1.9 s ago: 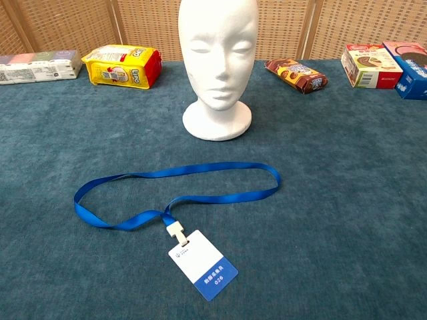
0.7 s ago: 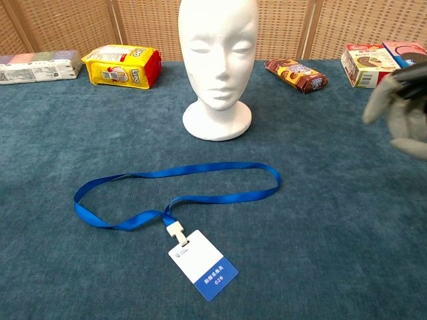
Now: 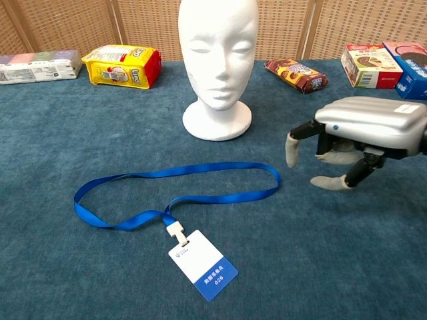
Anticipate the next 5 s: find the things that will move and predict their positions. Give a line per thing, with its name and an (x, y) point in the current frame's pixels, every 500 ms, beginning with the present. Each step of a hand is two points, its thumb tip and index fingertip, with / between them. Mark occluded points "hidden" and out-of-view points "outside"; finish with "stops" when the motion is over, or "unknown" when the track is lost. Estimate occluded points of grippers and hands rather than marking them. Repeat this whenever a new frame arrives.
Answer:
blue lanyard with ID badge: (183, 219) (183, 219) (183, 219) (183, 219) (183, 219) (183, 219) (183, 219) (183, 218) (183, 217) (189, 216) (207, 212)
right robot hand: (312, 181)/(292, 165) (292, 185)/(272, 171) (285, 181)/(266, 172) (282, 185)/(265, 176) (283, 188)/(272, 181) (280, 190)/(271, 183) (276, 189)/(272, 184) (273, 187)/(270, 182) (272, 184)/(270, 179) (289, 177)/(286, 172) (315, 168)/(312, 163)

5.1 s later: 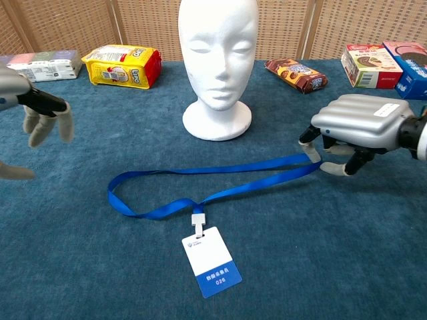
blue lanyard with ID badge: (211, 211) (219, 211) (221, 211) (222, 210) (222, 210) (222, 210) (223, 210) (224, 210) (223, 209) (221, 205) (218, 193)
left robot hand: (33, 175)/(67, 140) (74, 183)/(109, 156) (106, 191)/(137, 171) (119, 194)/(146, 180) (122, 199)/(147, 187) (124, 200)/(144, 190) (127, 199)/(138, 192) (129, 197)/(134, 192) (127, 193)/(130, 189) (123, 178)/(125, 171) (118, 140)/(119, 133)
right robot hand: (321, 166)/(318, 161) (332, 166)/(329, 161) (335, 167)/(332, 161) (336, 166)/(333, 161) (335, 167)/(333, 161) (335, 167)/(333, 161) (336, 167)/(334, 161) (337, 167)/(335, 161) (336, 167)/(333, 161) (332, 159)/(329, 152) (331, 133)/(327, 125)

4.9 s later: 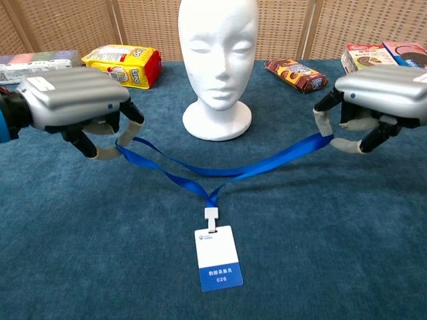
blue lanyard with ID badge: (220, 199) (212, 173) (207, 98) (197, 38) (189, 11) (195, 6) (208, 5) (217, 13) (215, 11) (206, 13) (203, 10)
left robot hand: (119, 151)/(121, 144) (110, 96)/(110, 87) outside outside outside outside outside outside outside outside outside
right robot hand: (332, 142)/(328, 135) (330, 95)/(326, 87) outside outside outside outside outside outside outside outside outside

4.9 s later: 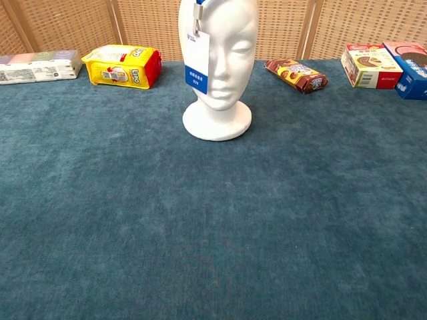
blue lanyard with ID badge: (202, 11) (209, 6) (218, 4) (221, 6) (217, 8) (214, 12) (211, 17) (208, 17) (205, 14) (201, 19) (200, 30)

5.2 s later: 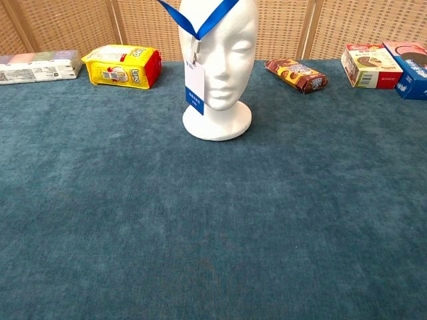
blue lanyard with ID badge: (200, 35) (204, 43) (210, 51) (213, 54) (213, 54) (212, 57) (208, 79) (200, 130) (198, 140) stops
left robot hand: outside outside outside (132, 1)/(135, 0) (134, 8)/(134, 0) (136, 11)/(134, 0) (136, 10)/(135, 0) (133, 7)/(138, 0) (101, 3)/(113, 0) (34, 13)/(53, 0) outside

